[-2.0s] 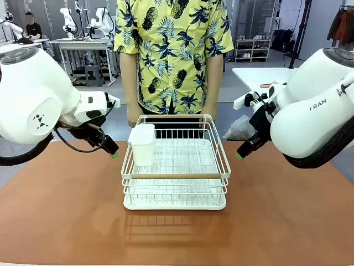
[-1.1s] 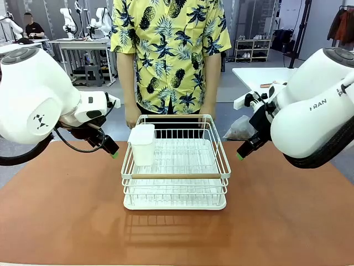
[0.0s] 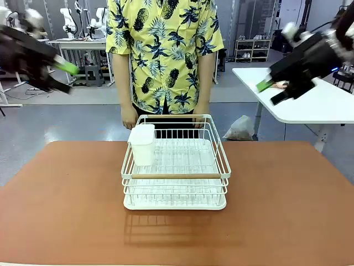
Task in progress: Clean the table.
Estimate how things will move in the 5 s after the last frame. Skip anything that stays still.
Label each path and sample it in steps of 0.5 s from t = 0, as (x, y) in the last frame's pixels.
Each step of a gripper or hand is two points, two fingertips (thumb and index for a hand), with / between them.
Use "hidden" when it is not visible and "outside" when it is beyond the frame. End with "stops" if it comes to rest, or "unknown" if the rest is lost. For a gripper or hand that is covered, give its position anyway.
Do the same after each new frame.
pink lint roller: (275, 85) (275, 85) (275, 85) (275, 85) (275, 85) (275, 85) (275, 85) (275, 83) (289, 57) (238, 67) (181, 78)
hand on the left: (135, 124)/(131, 130) (135, 124)/(131, 130) (135, 125)/(131, 131) (136, 128)/(132, 135) (157, 123)/(152, 129) (200, 121)/(194, 127) (212, 117)/(206, 124) (188, 118)/(182, 124) (164, 120)/(159, 126) (182, 87)/(178, 94) (171, 76)/(168, 82)
hand on the right: (194, 120)/(196, 128) (193, 120)/(196, 128) (192, 120)/(195, 127) (191, 112)/(194, 119) (207, 107)/(210, 113) (253, 82)/(259, 83) (264, 83)/(271, 85) (267, 81)/(265, 85) (282, 57)/(278, 63) (237, 59)/(241, 64) (186, 64)/(189, 69)
robot's left gripper: (81, 96)/(76, 106) outside outside outside stops
robot's right gripper: (257, 112)/(243, 105) (320, 113)/(315, 91) outside outside stops

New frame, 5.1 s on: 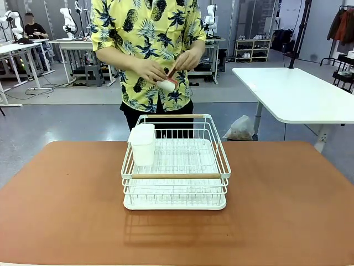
pink lint roller: (170, 79) (165, 83) (194, 85) (250, 90) (283, 95) (281, 96) (274, 96) (269, 95) (269, 97) (271, 99) (272, 101)
hand on the left: (166, 75)/(164, 81) (164, 80)/(163, 86) (175, 82)/(174, 92) (165, 98)/(163, 109) (151, 120)/(146, 128) (153, 122)/(147, 130) (142, 123)/(136, 131) (137, 126)/(132, 133) stops
hand on the right: (176, 64)/(179, 69) (166, 79)/(168, 85) (197, 83)/(201, 89) (254, 87)/(259, 95) (288, 88)/(296, 94) (286, 89)/(296, 94) (280, 88)/(290, 93) (274, 88)/(284, 92) (274, 89)/(284, 94) (275, 92)/(285, 96) (277, 93)/(287, 98)
robot's right gripper: outside outside outside outside outside outside outside (332, 111)/(320, 81) (308, 107)/(300, 76) (290, 112)/(285, 82) (284, 114)/(279, 85)

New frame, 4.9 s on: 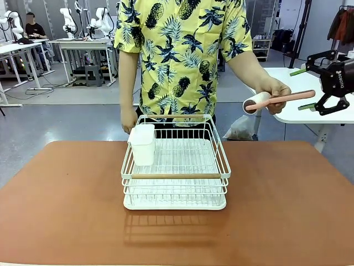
white dish rack with cutlery holder: (175, 164) (175, 164) (175, 164) (175, 164) (175, 164) (175, 164) (175, 164) (175, 161) (175, 154) (172, 135) (170, 120)
hand on the left: (137, 127)/(132, 134) (137, 126)/(132, 134) (138, 126)/(133, 133) (138, 126)/(133, 133) (138, 126)/(133, 133) (136, 129)/(130, 137) (134, 130)/(128, 141) (135, 129)/(127, 139) (140, 119)/(132, 129) (143, 105)/(136, 113) (145, 96)/(139, 104)
hand on the right: (277, 93)/(287, 98) (278, 94)/(288, 98) (278, 93)/(289, 98) (279, 93)/(289, 98) (275, 108)/(285, 114) (236, 123)/(242, 130) (217, 130)/(222, 140) (209, 131)/(221, 140) (207, 126)/(221, 133) (205, 113)/(218, 120) (203, 105)/(214, 111)
robot's right gripper: (285, 113)/(280, 83) (280, 113)/(275, 90) (276, 106)/(274, 96) stops

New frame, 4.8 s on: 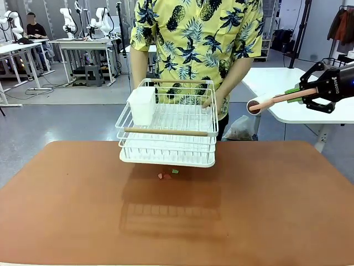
pink lint roller: (275, 100) (275, 100) (275, 100) (270, 102) (255, 116) (245, 130) (244, 132) (236, 138) (221, 150) (215, 155) (212, 159)
white dish rack with cutlery holder: (169, 124) (173, 115) (160, 103) (154, 95) (159, 94) (163, 95) (165, 95) (167, 96) stops
hand on the left: (144, 98)/(137, 106) (147, 92)/(141, 100) (135, 85)/(129, 94) (129, 80)/(124, 89) (136, 79)/(131, 88) (141, 79)/(136, 88) stops
hand on the right: (202, 106)/(215, 113) (203, 103)/(214, 108) (187, 95)/(196, 99) (179, 89)/(187, 93) (186, 88)/(193, 93) (191, 88)/(198, 93) (193, 88)/(200, 93) stops
robot's right gripper: (276, 105)/(275, 98) (276, 105)/(275, 98) (276, 105)/(275, 98) (274, 105)/(273, 99) (251, 109)/(247, 105) (246, 121)/(242, 118) (247, 120)/(243, 116) (238, 134)/(234, 131) (220, 142)/(217, 138) (217, 145)/(214, 142) (216, 153)/(214, 149)

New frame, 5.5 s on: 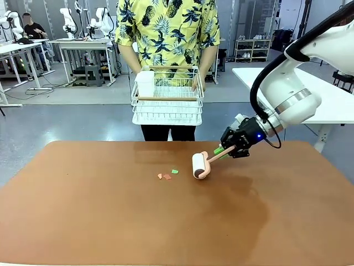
pink lint roller: (209, 162) (174, 163) (152, 163) (151, 162) (221, 140) (286, 130) (296, 136) (301, 140) stops
white dish rack with cutlery holder: (167, 97) (167, 98) (168, 98) (168, 98) (168, 99) (169, 99) (170, 100) (173, 101) (178, 104) (177, 113) (174, 132)
green paper scrap: (175, 171) hidden hidden hidden (232, 142) (272, 142) (282, 149) (288, 154) stops
red paper scrap: (168, 177) (168, 177) hidden hidden (242, 141) (281, 142) (291, 150) (297, 154) stops
orange paper scrap: (160, 176) (154, 173) (140, 167) (142, 165) hidden hidden hidden hidden hidden hidden hidden
hand on the left: (143, 81)/(138, 90) (143, 81)/(138, 90) (143, 81)/(138, 90) (144, 81)/(138, 90) (144, 82)/(138, 91) (144, 82)/(139, 91) (146, 83)/(140, 92) (149, 84)/(143, 93) (155, 87)/(149, 96) (153, 92)/(147, 101) (144, 105)/(137, 114)
hand on the right: (192, 90)/(200, 94) (193, 90)/(200, 95) (193, 91)/(200, 95) (193, 91)/(200, 95) (193, 91)/(201, 96) (194, 91)/(201, 96) (196, 92)/(203, 97) (199, 93)/(206, 98) (204, 95)/(211, 100) (204, 100)/(211, 105) (205, 110)/(213, 117)
robot's right gripper: (210, 153)/(207, 150) (168, 156)/(165, 153) (152, 156)/(149, 152) (155, 153)/(152, 150) (215, 128)/(211, 124) (281, 122)/(276, 120) (296, 133)/(290, 132) stops

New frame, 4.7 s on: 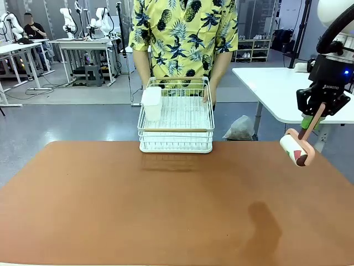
pink lint roller: (301, 140) (301, 140) (301, 140) (301, 140) (301, 140) (301, 140) (301, 140) (301, 140) (293, 134) (277, 130) (272, 125)
white dish rack with cutlery holder: (176, 116) (173, 142) (176, 159) (177, 162) stops
red paper scrap: (297, 154) (297, 154) (297, 154) (297, 154) (297, 154) (297, 154) (297, 154) (297, 154) (285, 146) (266, 139) hidden
hand on the left: (152, 94)/(145, 103) (139, 112)/(132, 121) (137, 129)/(129, 139) (135, 131)/(128, 142) (143, 121)/(138, 129) (154, 117)/(149, 125) (155, 117)/(150, 124) (151, 117)/(146, 124) (143, 118)/(139, 124) (139, 119)/(135, 125) (141, 121)/(136, 127)
hand on the right: (204, 101)/(211, 107) (205, 116)/(215, 124) (213, 136)/(222, 140) (216, 133)/(223, 141) (222, 124)/(224, 130) (226, 120)/(227, 127) (222, 122)/(222, 129) (206, 120)/(208, 127) (205, 118)/(208, 125) (203, 118)/(206, 125) (202, 119)/(206, 126)
robot's right gripper: (296, 132)/(290, 131) (296, 132)/(290, 131) (296, 132)/(290, 131) (296, 132)/(290, 131) (296, 132)/(290, 131) (296, 132)/(290, 131) (296, 132)/(290, 131) (296, 132)/(290, 131) (293, 128)/(286, 127) (274, 122)/(270, 119) (269, 117)/(267, 113)

